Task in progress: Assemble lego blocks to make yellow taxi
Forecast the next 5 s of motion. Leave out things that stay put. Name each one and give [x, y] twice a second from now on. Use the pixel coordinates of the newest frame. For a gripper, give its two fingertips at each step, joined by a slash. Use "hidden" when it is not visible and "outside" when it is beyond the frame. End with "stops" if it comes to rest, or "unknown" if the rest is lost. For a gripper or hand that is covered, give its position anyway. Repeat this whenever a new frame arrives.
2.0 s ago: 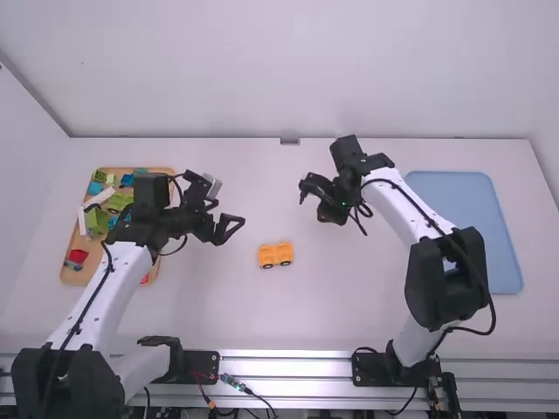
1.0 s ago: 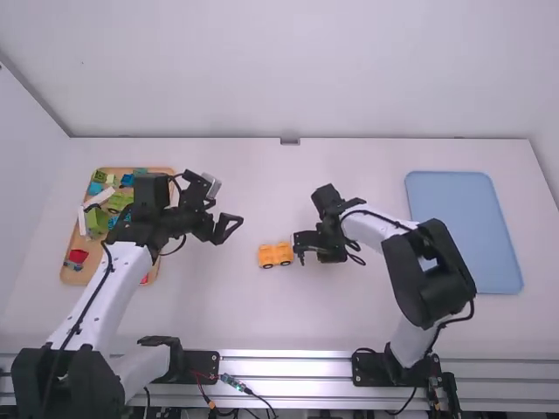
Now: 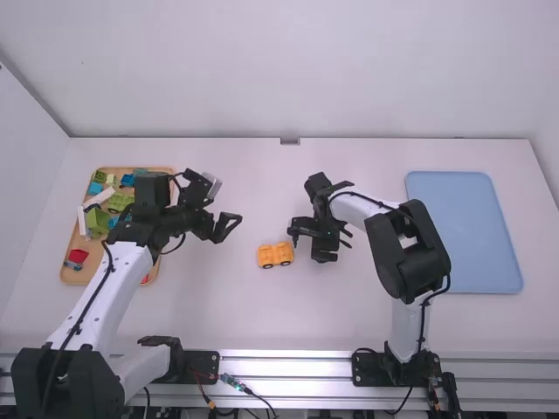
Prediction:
robot's left gripper: [214, 200]/[240, 218] [219, 207]/[242, 230] [243, 224]/[254, 258] [257, 237]/[262, 270] [265, 229]/[271, 263] [263, 234]/[270, 267] [270, 237]/[275, 267] [272, 239]/[281, 270] [273, 239]/[281, 268] [274, 242]/[279, 265] [274, 247]/[278, 268]
robot's right gripper: [321, 260]/[322, 230] [325, 239]/[328, 206] [328, 246]/[325, 214] [320, 240]/[323, 209] [313, 249]/[316, 216] [322, 255]/[325, 223] [322, 255]/[324, 223] [322, 255]/[324, 222] [321, 254]/[323, 224] [321, 254]/[323, 224] [318, 255]/[319, 228]

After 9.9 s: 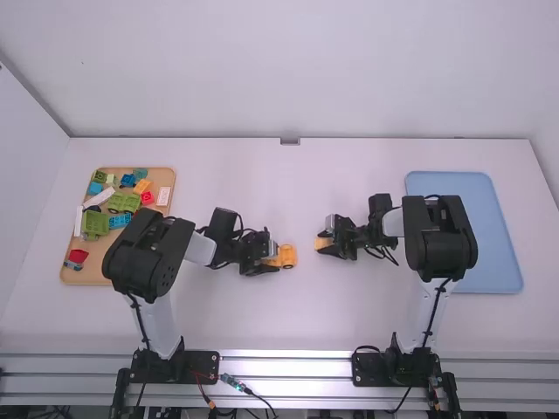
yellow wheeled car base: [279, 257] [279, 257] [279, 257] [278, 258] [282, 256] [284, 251] [288, 249] [290, 252] stops
small yellow brick: [322, 244] [321, 245] [319, 246] [311, 246] [305, 247] [302, 244] [301, 242] [298, 246] stops
robot's left gripper: [278, 249]/[278, 268] [277, 250]/[278, 269] [278, 248]/[278, 268] [277, 251]/[277, 270] [278, 249]/[278, 269] [285, 241]/[285, 259] [290, 240]/[291, 259] [287, 246]/[289, 265] stops
robot's right gripper: [318, 250]/[318, 236] [318, 248]/[318, 238] [317, 249]/[317, 240] [305, 250]/[304, 241] [300, 252]/[298, 242] [299, 250]/[298, 241] [298, 246]/[297, 237] [291, 253]/[290, 243] [296, 253]/[295, 244] stops

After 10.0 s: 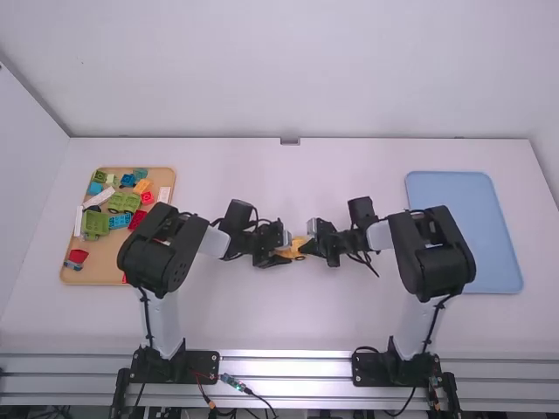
robot's left gripper: [289, 241]/[290, 260] [289, 244]/[290, 263] [289, 247]/[289, 266] [289, 241]/[289, 272] [275, 243]/[276, 274] [224, 212]/[239, 242] [148, 183]/[178, 199] [133, 192]/[164, 205] [142, 203]/[170, 215] [129, 207]/[159, 215] [136, 204]/[164, 214]
robot's right gripper: [300, 249]/[300, 249] [313, 232]/[313, 228] [321, 232]/[330, 199] stops

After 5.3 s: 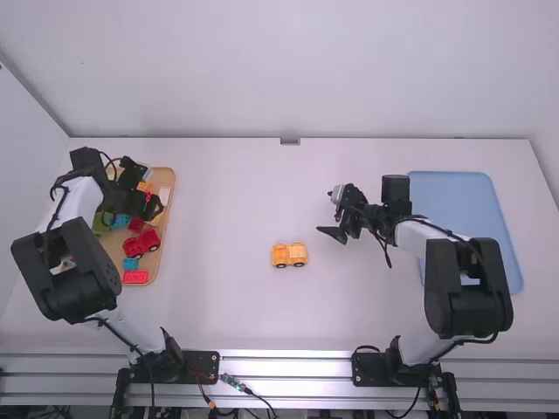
robot's left gripper: [133, 198]/[162, 208] [131, 192]/[162, 200] [137, 177]/[169, 184] [136, 183]/[165, 190] [151, 203]/[174, 215] [145, 211]/[165, 219] [151, 215]/[165, 223] [150, 215]/[164, 222] [149, 215]/[163, 222] [147, 208]/[162, 218] [150, 212]/[164, 222]
robot's right gripper: [317, 227]/[327, 194] [313, 219]/[325, 188] [313, 217]/[327, 186] [307, 219]/[321, 188] stops

